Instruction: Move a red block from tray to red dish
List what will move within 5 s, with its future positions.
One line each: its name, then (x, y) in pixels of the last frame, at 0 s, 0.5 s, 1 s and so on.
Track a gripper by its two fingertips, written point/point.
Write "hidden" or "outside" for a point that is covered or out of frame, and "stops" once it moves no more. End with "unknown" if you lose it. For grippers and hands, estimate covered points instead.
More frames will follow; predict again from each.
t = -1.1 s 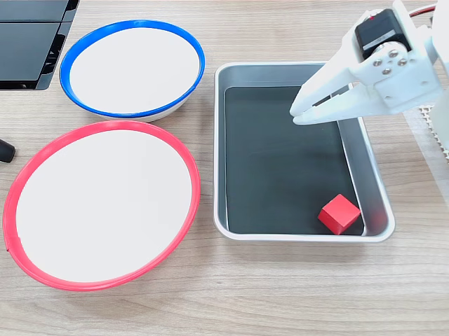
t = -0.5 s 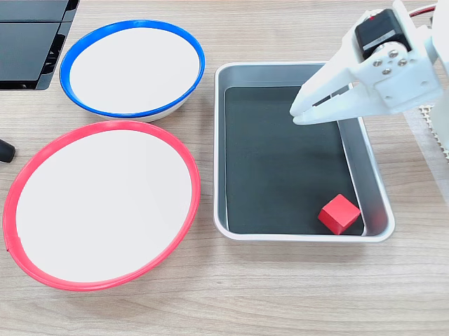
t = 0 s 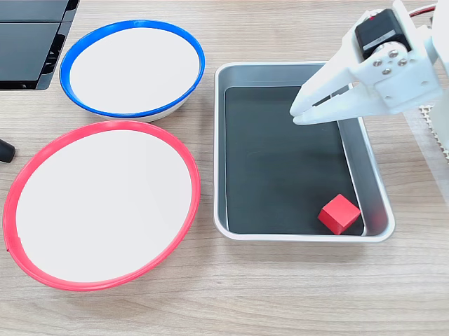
red cube block: (339, 214) (339, 214) (339, 214) (339, 214) (339, 214) (338, 213) (338, 213) (267, 199) (177, 182) (120, 180) (112, 202)
gripper: (301, 99)/(301, 98) (337, 74)/(337, 74) (313, 127)/(317, 146) (324, 168)/(346, 193) (311, 188)/(333, 210) (335, 180)/(359, 201) (326, 190)/(351, 213) (312, 197)/(321, 205) (154, 148)/(151, 158) (131, 174)/(126, 183) (84, 138)/(75, 145)

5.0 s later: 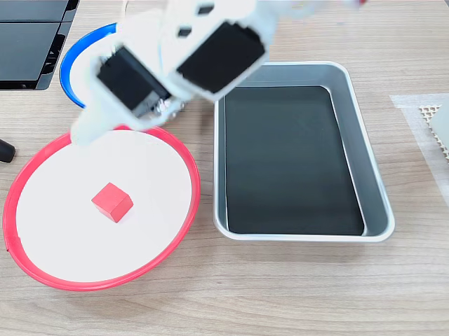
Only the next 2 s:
gripper: (84, 138)/(75, 145) outside (288, 81)/(288, 81) (300, 91)/(300, 91) (300, 91)/(300, 91)

